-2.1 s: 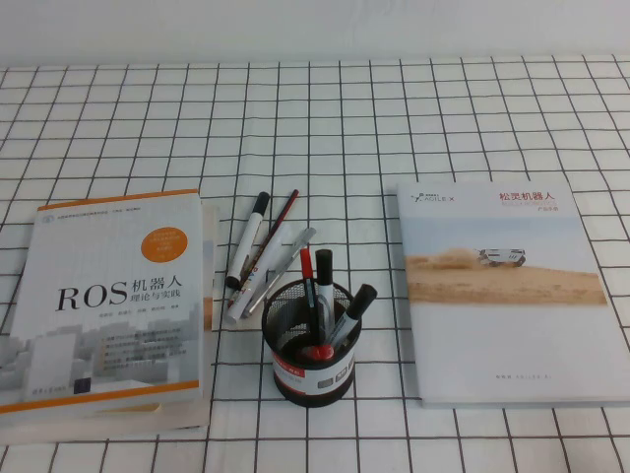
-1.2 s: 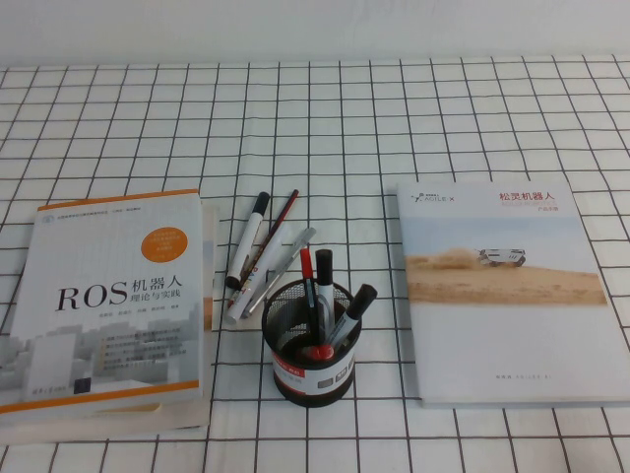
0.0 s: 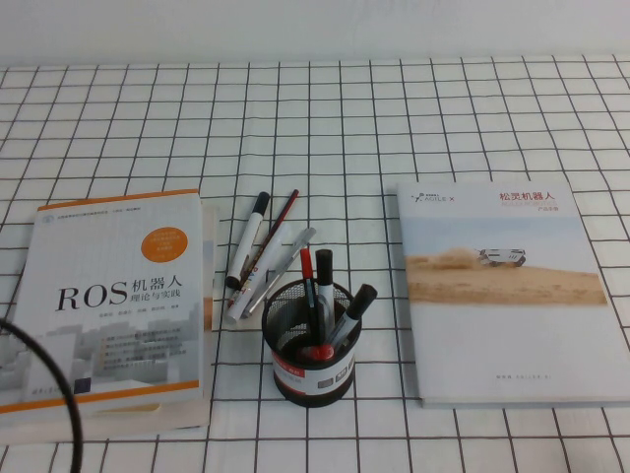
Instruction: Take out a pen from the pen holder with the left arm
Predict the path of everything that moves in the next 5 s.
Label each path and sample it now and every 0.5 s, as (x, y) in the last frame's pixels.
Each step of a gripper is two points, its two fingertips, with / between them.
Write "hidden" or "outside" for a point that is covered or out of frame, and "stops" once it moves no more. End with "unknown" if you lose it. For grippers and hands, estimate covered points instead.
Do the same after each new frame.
black pen with red ends: (312, 311) (312, 311) (312, 311) (312, 311) (312, 311) (311, 311) (308, 309) (308, 308) (309, 308) (310, 296) (314, 265)
black mesh pen holder: (312, 343) (312, 343) (312, 343) (312, 343) (312, 343) (310, 341) (301, 335) stops
white marker with black cap: (343, 327) (343, 327) (343, 327) (343, 327) (343, 327) (339, 328) (327, 332) (327, 332) (327, 331) (324, 333) (318, 337)
short red-capped marker: (314, 354) (314, 354) (314, 354) (314, 354) (314, 354) (309, 352) (287, 347) stops
black robot gripper: outside (141, 259)/(121, 221) (208, 283)/(199, 245) (276, 307)/(278, 270) (316, 273)/(298, 251) (328, 274)/(308, 251) (332, 270)/(316, 244) (336, 268)/(322, 242) (345, 267)/(327, 244) (347, 257)/(324, 234) (349, 234)/(334, 202)

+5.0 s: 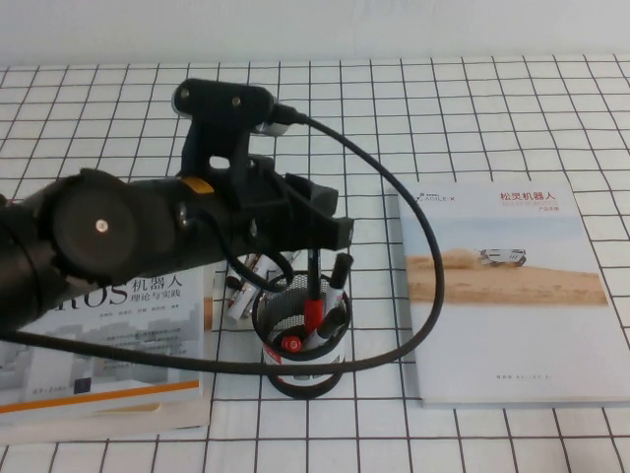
black pen with red ends: (314, 265) (281, 196) (285, 221) (290, 245) (291, 264) stops
white marker with black cap: (330, 307) (312, 299) stops
white marker with black cap: (318, 337) (328, 323) stops
black robot gripper: (349, 234)/(334, 202) (338, 153)/(321, 116) (332, 179)/(335, 148) (326, 206)/(348, 179) (323, 229)/(357, 207) (327, 224)/(357, 207) (297, 208)/(306, 184) (214, 193)/(179, 146) (113, 317)/(99, 241) (50, 402)/(40, 293) (20, 412)/(2, 292)

